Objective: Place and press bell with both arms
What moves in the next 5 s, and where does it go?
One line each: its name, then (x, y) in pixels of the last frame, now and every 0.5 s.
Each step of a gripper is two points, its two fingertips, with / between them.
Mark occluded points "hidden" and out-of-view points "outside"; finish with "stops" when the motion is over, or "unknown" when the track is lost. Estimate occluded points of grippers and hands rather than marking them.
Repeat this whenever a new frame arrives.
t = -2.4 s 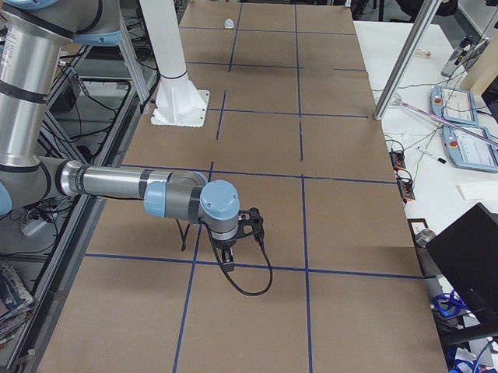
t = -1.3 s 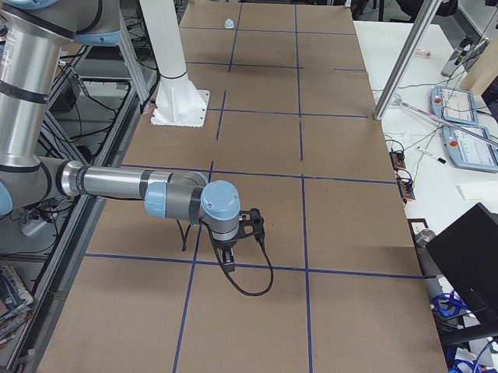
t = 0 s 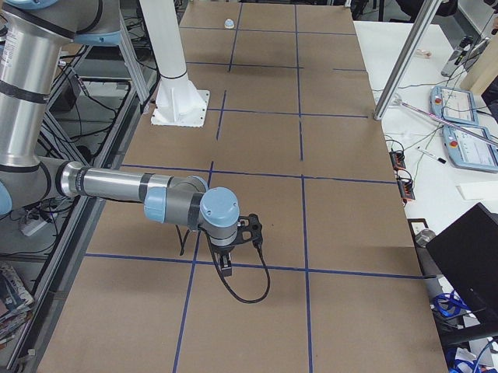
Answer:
small blue and white bell: (229, 24) (229, 24) (229, 24) (229, 24) (229, 24) (229, 24) (229, 24) (229, 24) (230, 25) (238, 28) (246, 32)
robot's left gripper: outside/(256, 4) (249, 9)/(246, 15) (241, 17)/(238, 24) (236, 18)/(232, 24) (231, 20)/(227, 25) (230, 21)/(225, 27) (230, 23)/(225, 29) (230, 23)/(225, 29) (229, 24)/(226, 29) (233, 27)/(229, 31) (244, 32)/(240, 35)

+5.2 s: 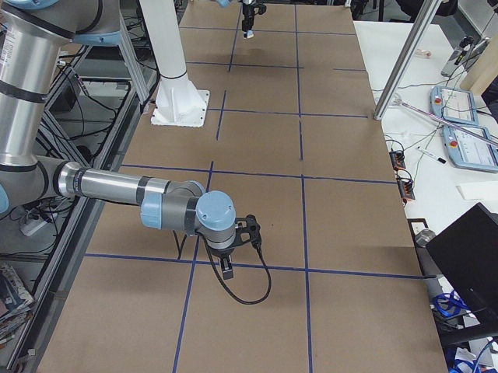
small blue and white bell: (248, 33) (258, 48) (266, 65) (271, 85) (277, 99) (280, 107) stops
robot's left gripper: (248, 36)/(245, 39) (262, 46)/(259, 50) (264, 66)/(263, 72) (271, 87)/(272, 96) (277, 102)/(279, 110) (278, 105)/(280, 114) (278, 107)/(280, 116) (278, 107)/(280, 117) (279, 104)/(281, 115) (278, 78)/(281, 87) (278, 51)/(277, 58)
robot's right gripper: (222, 244)/(227, 272) (222, 244)/(228, 271) (222, 244)/(229, 271) (222, 244)/(229, 271) (223, 243)/(229, 271) (223, 243)/(229, 270) (223, 243)/(229, 270) (223, 243)/(229, 270) (224, 240)/(230, 267) (247, 207)/(252, 233) (273, 148)/(276, 170)

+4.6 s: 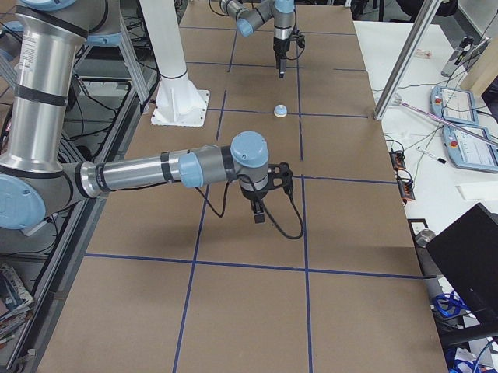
robot's left gripper: (278, 71)/(280, 80) (278, 45)/(276, 52) (272, 23)/(267, 30) (270, 13)/(265, 20) stops
robot's right gripper: (254, 194)/(259, 219) (275, 135)/(277, 156) (272, 95)/(271, 111) (273, 90)/(271, 100) (278, 98)/(278, 98) (280, 104)/(280, 104) (281, 106)/(281, 106) (282, 108)/(282, 108) (282, 106)/(282, 106) (280, 99)/(280, 99) (274, 115)/(272, 119)

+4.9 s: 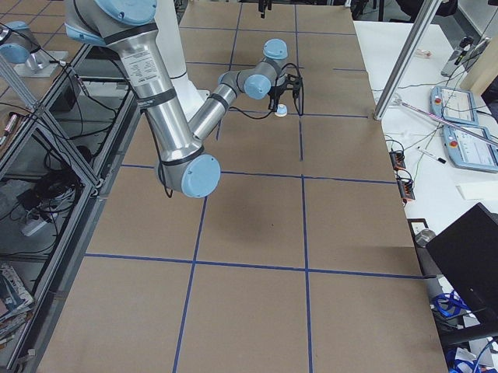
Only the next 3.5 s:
robot's left gripper: (268, 12)/(262, 19) outside/(266, 5) outside outside outside stops
robot's right gripper: (275, 110)/(275, 112) (270, 142)/(270, 157) (255, 184)/(257, 207) (238, 215)/(241, 240) (232, 217)/(235, 243) (230, 218)/(233, 244) stops

